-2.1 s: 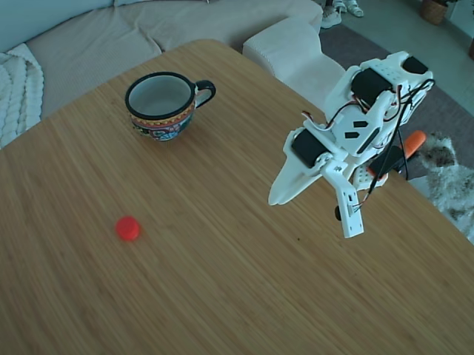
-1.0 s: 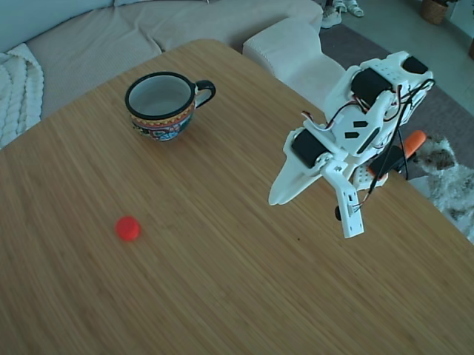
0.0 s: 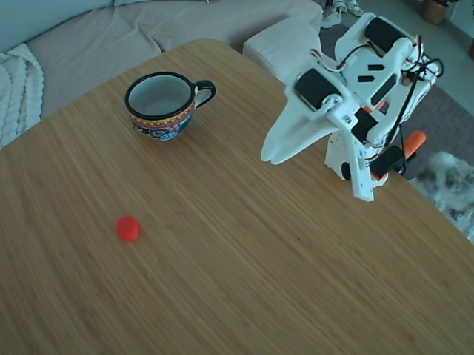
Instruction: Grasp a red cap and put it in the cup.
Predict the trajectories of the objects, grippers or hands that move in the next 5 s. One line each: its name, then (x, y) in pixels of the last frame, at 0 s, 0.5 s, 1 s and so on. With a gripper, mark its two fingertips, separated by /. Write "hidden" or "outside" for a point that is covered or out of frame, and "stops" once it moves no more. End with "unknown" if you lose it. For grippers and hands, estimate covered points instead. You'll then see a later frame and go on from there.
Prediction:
gripper: (270, 165)/(266, 163) (208, 168)/(186, 164) (174, 146)/(120, 134) (177, 151)/(118, 146) (180, 181)/(120, 186) (178, 197)/(116, 206) (181, 213)/(121, 226) (175, 207)/(119, 216) (159, 191)/(104, 192) (162, 199)/(107, 202) (162, 201)/(109, 205)

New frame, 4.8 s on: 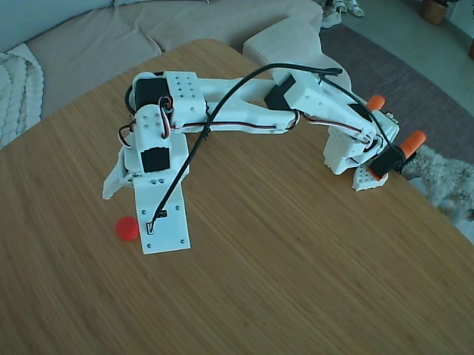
gripper: (162, 197)/(107, 201) (161, 206)/(109, 210) (168, 218)/(116, 225) (172, 230)/(119, 241) (165, 226)/(111, 236) (165, 227)/(111, 236) (161, 226)/(107, 235) (153, 220)/(98, 226) (153, 222)/(100, 227) stops

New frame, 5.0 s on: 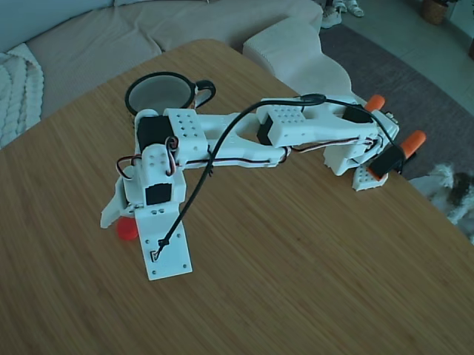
red cap: (127, 229) (143, 221) hidden hidden hidden (138, 169) (155, 134) hidden hidden hidden hidden
gripper: (155, 223)/(103, 229) (153, 221)/(132, 223) (153, 218)/(137, 220) (153, 218)/(137, 220) (140, 201)/(123, 202) (139, 170)/(120, 169) (159, 133)/(139, 129) (178, 75)/(161, 68) (193, 45)/(179, 37) (181, 56)/(168, 49) (166, 74)/(152, 67)

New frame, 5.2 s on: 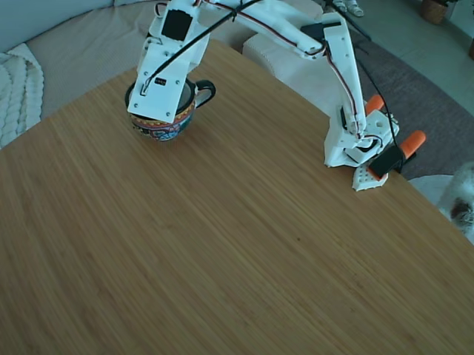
red cap: hidden hidden hidden hidden hidden (170, 103) (162, 119) stops
gripper: (160, 87)/(145, 82) (160, 86)/(145, 80) (163, 86)/(149, 80) (163, 87)/(149, 81) (164, 89)/(150, 83) (164, 86)/(120, 69) (169, 81)/(121, 63) (174, 59)/(117, 29) (213, 40)/outside (244, 60)/(188, 14) (274, 88)/(224, 53)

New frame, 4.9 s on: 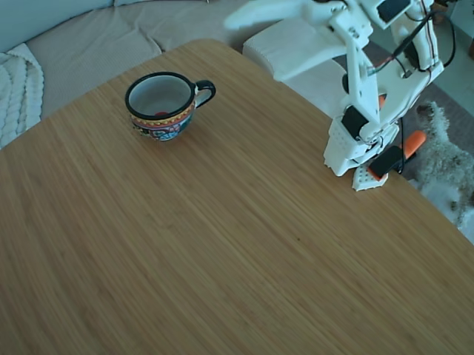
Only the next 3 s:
gripper: (272, 76)/(221, 36) (275, 112)/(233, 80) (259, 158)/(216, 142) (255, 177)/(237, 173) (266, 183)/(266, 183) (268, 187)/(268, 187) (268, 187)/(268, 187)

